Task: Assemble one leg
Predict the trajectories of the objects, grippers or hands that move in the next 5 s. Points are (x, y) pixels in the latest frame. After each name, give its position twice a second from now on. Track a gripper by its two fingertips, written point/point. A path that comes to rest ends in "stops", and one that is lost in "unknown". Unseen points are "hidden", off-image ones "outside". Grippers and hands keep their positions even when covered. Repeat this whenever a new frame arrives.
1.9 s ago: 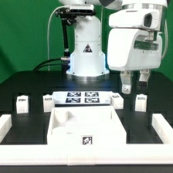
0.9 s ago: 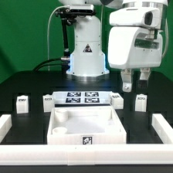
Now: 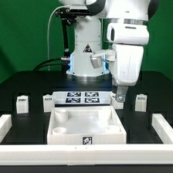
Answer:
white square tabletop: (85, 125) (85, 125) (85, 125) (84, 128) (86, 130) (96, 130) (109, 131) (120, 132) (125, 132) stops
gripper: (121, 100)/(117, 93) (98, 112)/(95, 103) (92, 123)/(90, 112) (91, 120)/(90, 114) (91, 118)/(91, 117) (94, 117)/(94, 116) (112, 118)/(111, 117) (128, 120)/(127, 119) (129, 123)/(126, 116) (130, 125)/(125, 114) (128, 118)/(125, 108)

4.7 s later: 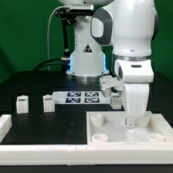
gripper: (130, 125)/(125, 114) (126, 108)/(124, 100) (123, 104)/(125, 96) (116, 100)/(135, 96) (129, 98)/(154, 96) (132, 98)/(157, 97) (129, 97)/(152, 97) (130, 96)/(153, 97) (130, 101)/(153, 102) (136, 103)/(158, 104) (134, 104)/(156, 104)

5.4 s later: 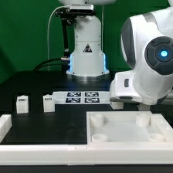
white table leg with tags: (144, 103) (143, 103) (144, 96) (144, 90) (145, 83) (150, 88) (151, 93) (154, 102) (157, 110) (159, 119) (158, 119)
gripper: (139, 104)/(149, 104) (138, 104)/(149, 104) (137, 82)/(147, 83) (140, 85)/(151, 85) (139, 82)/(151, 82) (145, 85)/(157, 83) (145, 91)/(159, 89) (146, 94)/(160, 92) (152, 102)/(167, 100) (151, 112)/(166, 110) (151, 115)/(165, 113)

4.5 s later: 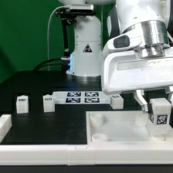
gripper: (151, 112)/(166, 110) (151, 115)/(165, 113) (149, 116)/(166, 113) (141, 117)/(171, 113) (140, 107)/(171, 104) (140, 110)/(171, 106) (140, 110)/(171, 106) (138, 113)/(169, 109) (139, 111)/(171, 106) (140, 110)/(171, 105) (142, 112)/outside

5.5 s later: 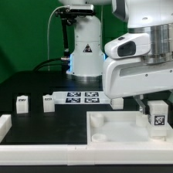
gripper: (148, 113)/(167, 110) (149, 113)/(164, 112) (157, 112)/(169, 115) (155, 111)/(171, 116) (142, 115)/outside (143, 117)/outside (151, 116)/(165, 114) (151, 115)/(166, 116) (152, 114)/(164, 117) (147, 113)/(171, 119) (141, 119)/outside

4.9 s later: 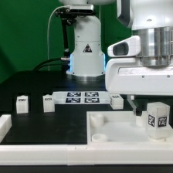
gripper: (141, 117)/outside (144, 119)/outside (152, 118)/(165, 116) (152, 118)/(167, 118) (154, 117)/(165, 120) (146, 117)/(171, 121) (141, 120)/outside (142, 121)/(168, 117) (148, 119)/(162, 118) (151, 119)/(165, 121) (152, 118)/(164, 121)

